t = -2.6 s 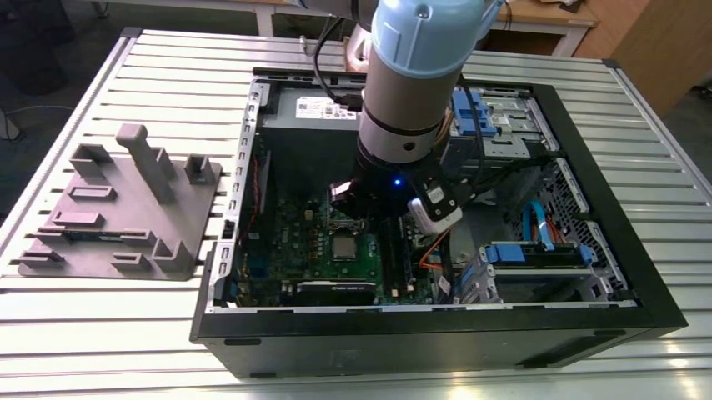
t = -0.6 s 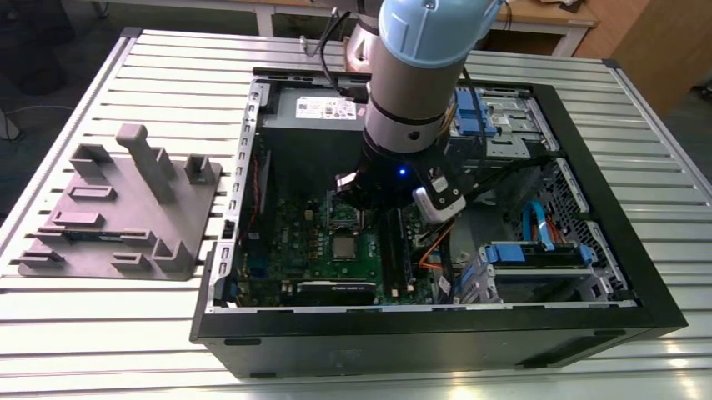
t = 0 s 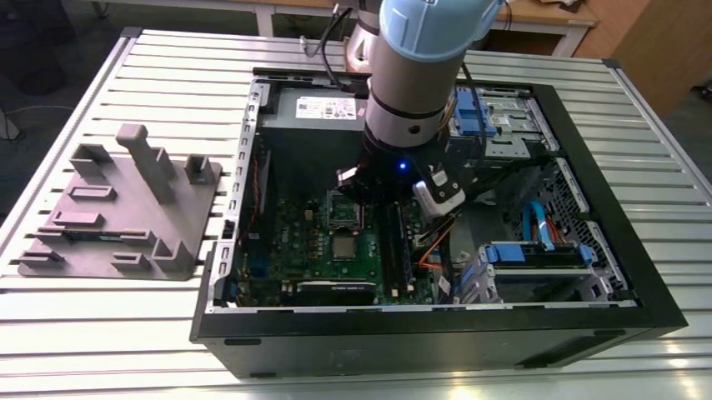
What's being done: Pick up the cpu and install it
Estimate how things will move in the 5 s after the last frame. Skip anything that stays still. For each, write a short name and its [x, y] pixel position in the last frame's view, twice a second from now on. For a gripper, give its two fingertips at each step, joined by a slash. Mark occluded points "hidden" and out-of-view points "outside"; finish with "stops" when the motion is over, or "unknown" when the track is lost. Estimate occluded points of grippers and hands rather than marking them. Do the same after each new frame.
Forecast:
gripper: [380, 217]/[379, 217] [381, 215]/[381, 215] [381, 210]/[381, 210] [381, 210]/[381, 210] [381, 210]/[380, 210] [380, 210]/[380, 210] [380, 210]/[380, 210] [380, 210]/[380, 210] [380, 207]/[380, 207] stops

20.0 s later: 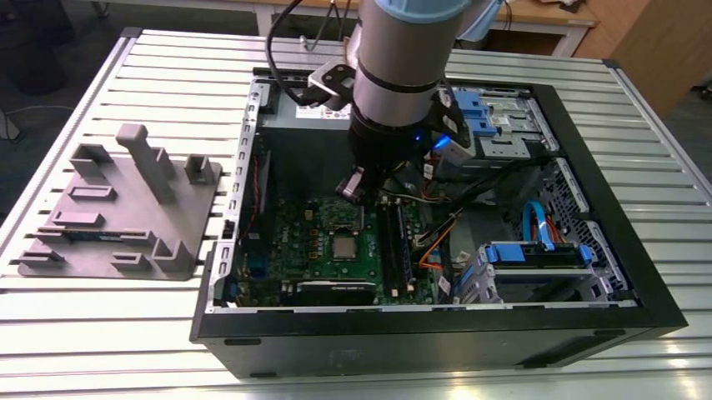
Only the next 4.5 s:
metal CPU socket cover: [345, 220] [344, 237] [344, 248] stops
gripper: [369, 208]/[369, 208] [370, 216]/[369, 216] [370, 220]/[370, 220] [370, 224]/[370, 224] [370, 224]/[370, 224] [370, 223]/[370, 223] [371, 219]/[370, 219] [371, 219]/[371, 219] stops

